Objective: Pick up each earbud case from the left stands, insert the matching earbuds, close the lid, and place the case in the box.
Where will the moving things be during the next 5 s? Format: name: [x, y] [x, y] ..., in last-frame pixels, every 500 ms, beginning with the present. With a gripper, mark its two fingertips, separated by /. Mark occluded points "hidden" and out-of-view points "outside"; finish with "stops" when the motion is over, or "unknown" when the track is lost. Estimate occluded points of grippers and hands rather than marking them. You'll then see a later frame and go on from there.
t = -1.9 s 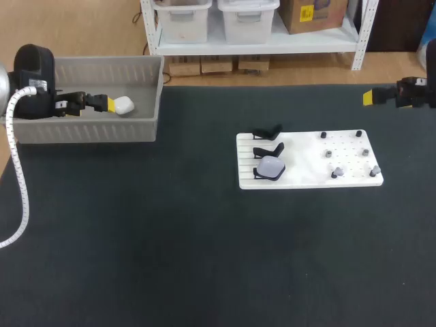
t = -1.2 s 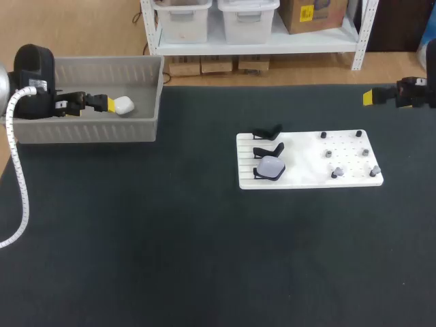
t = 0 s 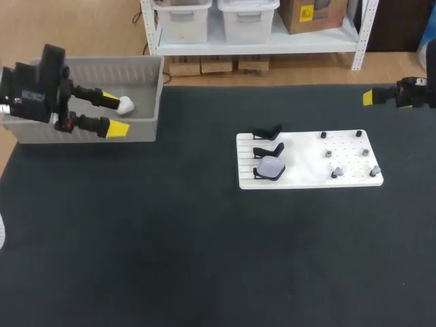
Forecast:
robot's left gripper: [119, 105]/[126, 128] [131, 111]/[123, 139] [162, 138]/[149, 165] [202, 149]/[189, 177] [225, 151]/[215, 179] [237, 152]/[230, 178] [242, 154]/[238, 180] [249, 158]/[247, 175] [255, 158]/[253, 178] [260, 161]/[259, 179] [262, 162]/[262, 175]

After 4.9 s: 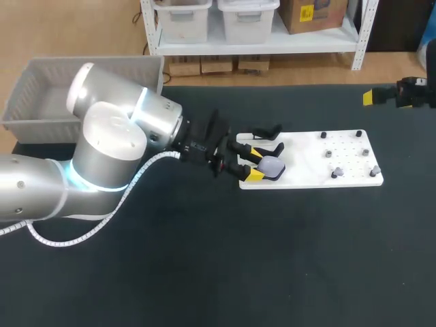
lavender earbud case: [270, 167] [270, 167] [271, 167] [271, 164] [265, 156] [255, 144] [259, 146] stops
robot's left gripper: [262, 162]/[262, 176] [265, 163]/[265, 176] [267, 165]/[267, 177] [267, 165]/[267, 173] [266, 154]/[265, 161] [255, 145]/[253, 153] [260, 147]/[258, 156] stops
robot's right gripper: [366, 102]/[396, 104] [366, 102]/[396, 104] [366, 102]/[396, 104] [366, 102]/[396, 104] [366, 102]/[396, 104] [366, 102]/[396, 104] [366, 102]/[396, 104] [366, 102]/[396, 104] [362, 103]/[392, 103] [338, 133]/[368, 127] [299, 157]/[332, 151]

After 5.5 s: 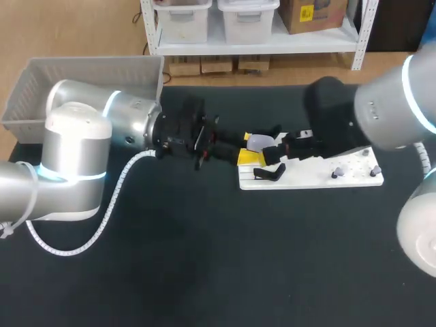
robot's right gripper: [263, 162]/[299, 156] [261, 158]/[296, 154] [262, 152]/[298, 149] [265, 139]/[300, 135] [292, 137]/[330, 127] [342, 152]/[382, 136] [365, 174]/[400, 157] [365, 177]/[398, 158] [366, 174]/[390, 160] [373, 175]/[385, 168] [372, 177]/[385, 170]

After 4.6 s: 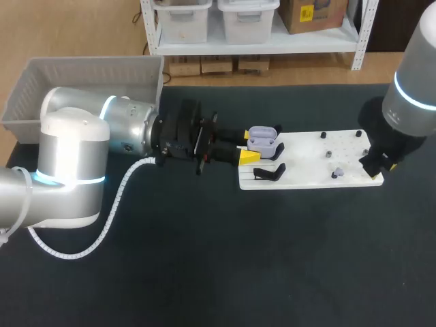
lavender earbud: hidden hidden hidden hidden hidden hidden hidden [332, 154] [315, 139] [298, 128] [283, 123]
robot's right gripper: [372, 176]/[385, 168] [372, 177]/[385, 169] [372, 176]/[385, 169] [372, 176]/[383, 169] [372, 171]/[378, 167] [366, 166]/[373, 162] [334, 157]/[343, 155] [329, 157]/[338, 155] [318, 141]/[328, 140] [288, 129]/[298, 130] [279, 125]/[288, 126]

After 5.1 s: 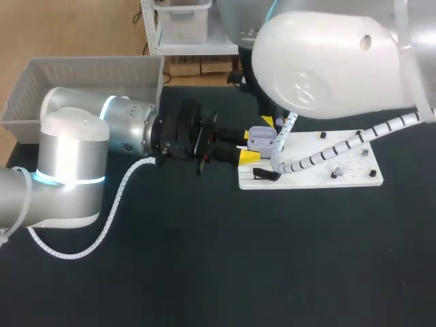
lavender earbud: [280, 123] [276, 121] [264, 122] [259, 132] [259, 135] [256, 138] [257, 139] [258, 140] hidden hidden hidden
robot's right gripper: [279, 125]/[288, 126] [280, 123]/[289, 125] [263, 122]/[270, 126] [260, 132]/[267, 136] [260, 136]/[267, 140] [259, 138]/[266, 142] [261, 139]/[268, 142] [264, 139]/[271, 143] [264, 139]/[271, 142] [265, 140]/[272, 143] [251, 126]/[286, 142]

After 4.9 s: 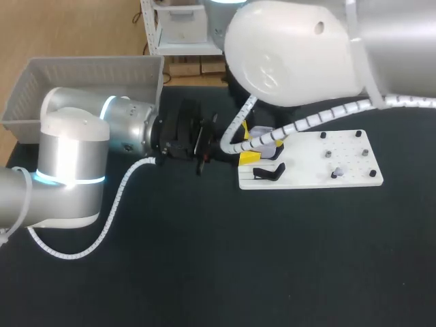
lavender earbud: [338, 172] hidden hidden [338, 172] [338, 172] [338, 172] [338, 172] [338, 172] [337, 172] [333, 163] [325, 147]
robot's right gripper: [253, 131]/[280, 144] [274, 131]/[321, 144] [311, 144]/[355, 155] [327, 167]/[359, 175] [330, 169]/[353, 175] [335, 171]/[355, 177] [333, 172]/[349, 177] [334, 172]/[347, 176] [334, 172]/[343, 175] [334, 169]/[341, 171] [334, 153]/[342, 155]

